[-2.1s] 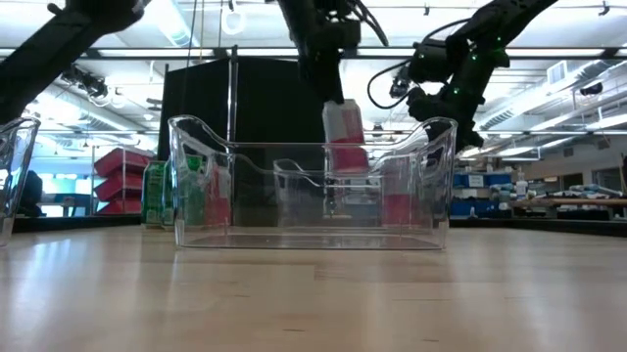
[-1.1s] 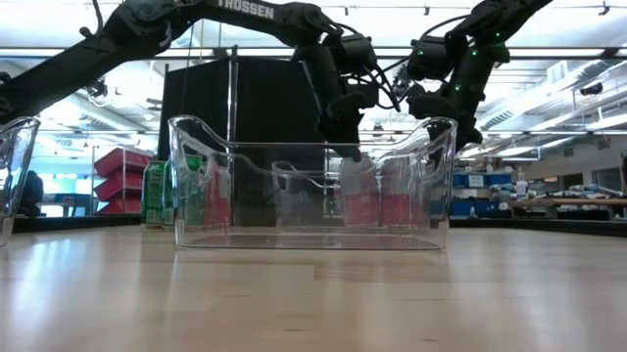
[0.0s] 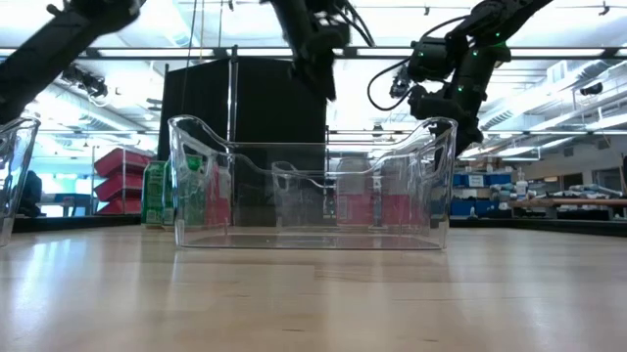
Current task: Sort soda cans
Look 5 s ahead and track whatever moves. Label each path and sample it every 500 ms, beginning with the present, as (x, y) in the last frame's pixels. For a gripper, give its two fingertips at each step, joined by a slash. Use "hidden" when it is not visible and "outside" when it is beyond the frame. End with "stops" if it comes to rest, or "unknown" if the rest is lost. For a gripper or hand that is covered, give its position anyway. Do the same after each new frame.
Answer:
robot's left gripper: (325, 103)/(332, 99) (270, 72)/(274, 72) (261, 83)/(261, 83) (216, 139)/(217, 139) (212, 148)/(213, 149) (223, 154)/(226, 154) (228, 154)/(236, 153) (215, 158)/(228, 156) (215, 164)/(228, 161) (211, 164)/(224, 162) (208, 177)/(220, 176)
robot's right gripper: (436, 172)/(436, 172) (425, 122)/(425, 122) (402, 99)/(402, 99) stops

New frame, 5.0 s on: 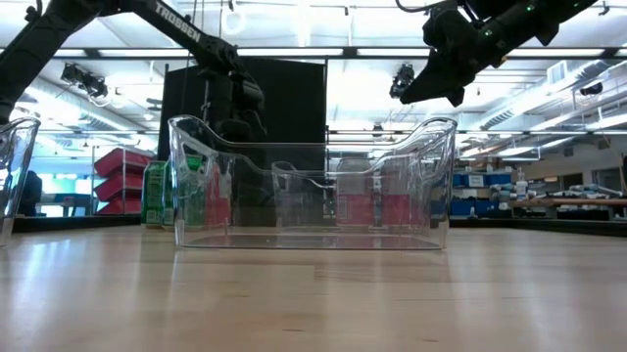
pink and white soda can: (216, 196) (220, 196) (224, 196) (245, 173) (276, 134) (307, 96) (317, 127) (328, 158) (339, 190) stops
robot's left gripper: (208, 177)/(220, 176) (216, 179)/(228, 177) (220, 179)/(229, 177) (231, 163)/(240, 161) (259, 114)/(268, 108) (295, 76)/(300, 66) (321, 104)/(325, 95) (331, 137)/(335, 132) (335, 162)/(339, 158) (335, 162)/(341, 156) (335, 131)/(340, 121)

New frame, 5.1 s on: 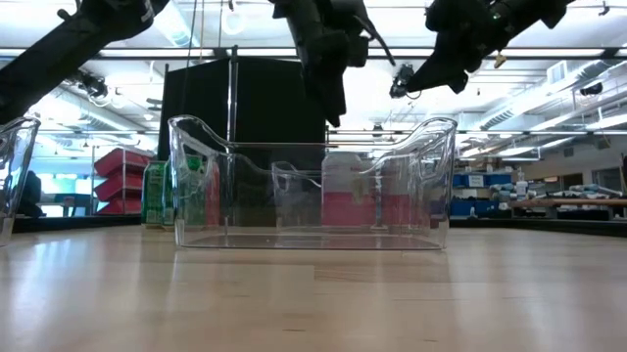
robot's left gripper: (339, 126)/(343, 114) (363, 110)/(363, 97) (399, 88)/(399, 75) (416, 107)/(415, 95) (401, 82)/(399, 67) (330, 57)/(323, 40) (315, 59)/(306, 43) (315, 59)/(306, 43) (311, 65)/(302, 49) stops
robot's right gripper: (407, 87)/(407, 88) (411, 61)/(411, 62) (427, 71)/(427, 71) (465, 66)/(465, 66) (502, 47)/(502, 47) (592, 19)/(592, 20) outside outside outside outside outside

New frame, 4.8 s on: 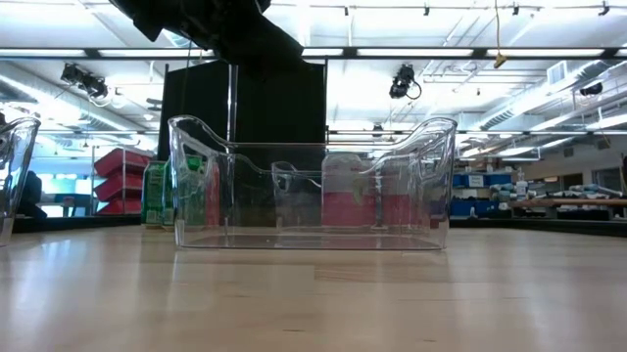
pink and white soda can: (357, 192) (357, 192) (357, 192) (357, 192) (363, 192) (381, 192) hidden hidden hidden hidden hidden
pink and white soda can: (342, 191) (342, 191) (342, 191) (342, 191) (351, 190) (372, 190) (391, 190) (394, 190) stops
pink and white soda can: hidden hidden hidden (506, 40) (430, 91) (448, 118) (460, 142) (457, 174) (460, 190) (455, 190) (454, 191)
pink and white soda can: (397, 192) (397, 192) (397, 192) (397, 192) (403, 192) (418, 192) (430, 192) stops
clear plastic bin: (354, 198) (354, 198) (354, 198) (354, 198) (363, 197) (385, 197) (403, 197) stops
robot's left gripper: (310, 68)/(302, 51) (311, 69)/(303, 54) (309, 63)/(302, 47) (307, 50)/(300, 33) (307, 51)/(300, 34) (306, 52)/(299, 35) (306, 53)/(299, 37) (305, 56)/(298, 38) (304, 58)/(297, 40) (302, 62)/(295, 45) (289, 116)/(293, 112)
robot's right gripper: outside outside outside (486, 14)/(488, 42) (409, 69)/(418, 83) (424, 113)/(429, 121) (457, 119)/(459, 123) (456, 163)/(461, 164) (451, 171)/(462, 171) (428, 138)/(437, 143) (429, 126)/(429, 126)

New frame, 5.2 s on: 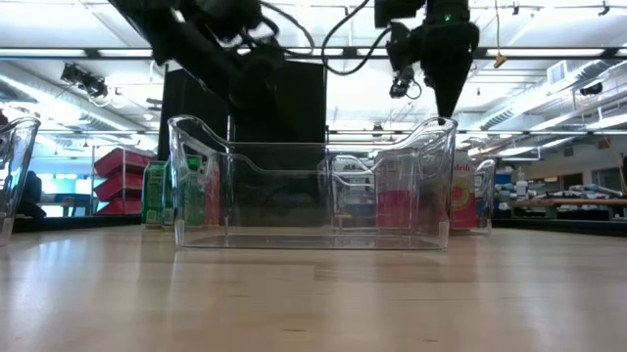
pink and white soda can: (397, 190) (397, 190) (430, 190) (462, 191) (457, 191) (452, 191) (452, 192) (458, 193) (461, 194) (465, 195) (467, 195)
pink and white soda can: (454, 191) (454, 191) (482, 192) (507, 193) (506, 193) (505, 193) (505, 193) (507, 194) stops
pink and white soda can: (435, 192) (435, 192) (466, 193) (495, 194) (492, 194) (490, 194) (492, 194) (496, 195) stops
clear plastic bin: (407, 197) (407, 197) (437, 197) (466, 197) (465, 197) (463, 197) (465, 197) (471, 198) stops
robot's left gripper: (297, 140)/(297, 139) (324, 177)/(325, 177) (364, 187)/(364, 187) (391, 182)/(391, 182) (333, 169)/(333, 169) (294, 169)/(294, 169) stops
robot's right gripper: (444, 121)/(444, 121) (452, 89)/(452, 89) (462, 106)/(462, 106) (414, 127)/(414, 127) (407, 157)/(407, 157) (426, 180)/(426, 180) (460, 190)/(460, 190) (502, 188)/(502, 188) (533, 194)/(533, 194) (533, 193)/(533, 193) (502, 165)/(502, 165)

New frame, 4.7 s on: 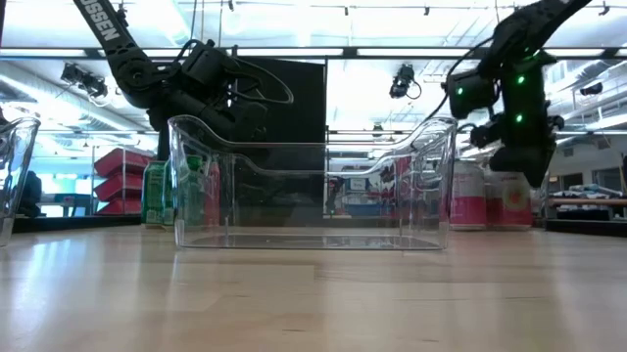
clear plastic bin: (312, 189) (312, 189) (312, 189) (312, 189) (312, 189) (312, 189) (312, 189) (312, 189) (312, 189) (312, 189) (300, 189)
robot's right gripper: (535, 187)/(535, 187) (446, 142)/(446, 142) (398, 164)/(398, 164) (409, 175)/(409, 175) (414, 135)/(414, 135) (509, 86)/(508, 88) outside outside outside outside outside/(620, 28)

